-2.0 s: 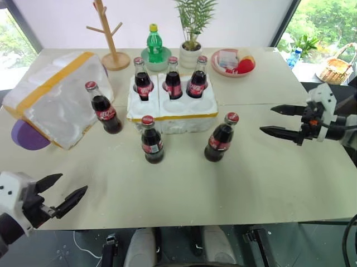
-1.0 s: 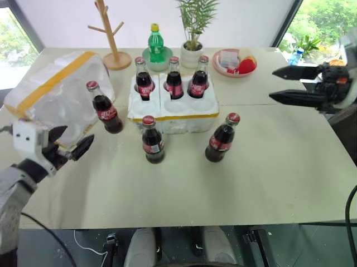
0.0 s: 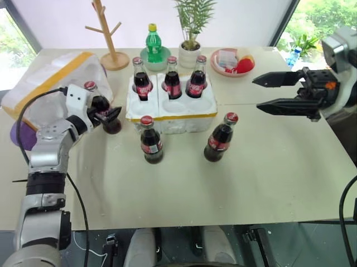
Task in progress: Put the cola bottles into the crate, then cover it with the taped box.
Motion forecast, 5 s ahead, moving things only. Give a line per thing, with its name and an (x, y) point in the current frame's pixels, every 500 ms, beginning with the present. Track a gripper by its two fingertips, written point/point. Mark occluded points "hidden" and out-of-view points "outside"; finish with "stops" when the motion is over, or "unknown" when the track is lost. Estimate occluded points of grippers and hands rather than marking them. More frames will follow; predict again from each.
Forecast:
glass cola bottle: (104, 110) (103, 116) (124, 107) (153, 99) (176, 96) stops
glass cola bottle: (152, 141) (152, 141) (152, 141) (152, 141) (152, 141) (152, 141) (153, 141) (152, 131) (136, 88) (140, 83) (143, 90)
left gripper: (101, 100)/(122, 107) (103, 107)/(123, 116) (126, 101)/(144, 113) (158, 96)/(172, 111) (180, 88)/(192, 106) (141, 78)/(148, 102) (146, 129)/(150, 154) (158, 120)/(163, 141) (146, 83)/(154, 99) (149, 79)/(156, 91) (150, 92)/(156, 108)
right gripper: (252, 82)/(256, 106) (249, 79)/(252, 102) (255, 82)/(253, 104) (261, 87)/(254, 109) (263, 89)/(252, 111) (253, 92)/(244, 113) (244, 99)/(239, 121) (245, 102)/(243, 127) (246, 100)/(243, 125) (245, 100)/(241, 124) (240, 108)/(234, 129)

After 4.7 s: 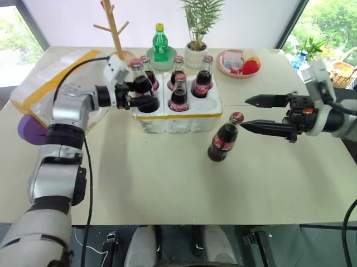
glass cola bottle: (143, 88) (144, 91) (144, 95) stops
glass cola bottle: (220, 139) (220, 139) (220, 139) (221, 136) (215, 110) (203, 90) (203, 94) stops
white foam box with yellow tape: (60, 100) (60, 100) (60, 100) (60, 100) (60, 100) (60, 100) (60, 100) (60, 100) (60, 100) (62, 97) (87, 25)
left gripper: (151, 86)/(158, 100) (150, 96)/(155, 114) (149, 106)/(152, 129) (148, 113)/(150, 140) (149, 108)/(152, 135) (142, 102)/(147, 128) (103, 101)/(114, 126) (67, 113)/(77, 132) (31, 126)/(40, 138) (36, 124)/(43, 131) outside
right gripper: (244, 101)/(240, 125) (237, 112)/(230, 132) (229, 123)/(220, 140) (223, 129)/(211, 143) (212, 108)/(200, 120) (204, 87)/(192, 100) (225, 82)/(210, 99) (224, 86)/(215, 109) (223, 91)/(219, 118) (227, 92)/(221, 119) (247, 94)/(238, 116)

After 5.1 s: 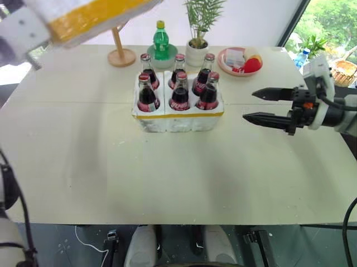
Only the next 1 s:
white foam box with yellow tape: (94, 7) (131, 38) (169, 68)

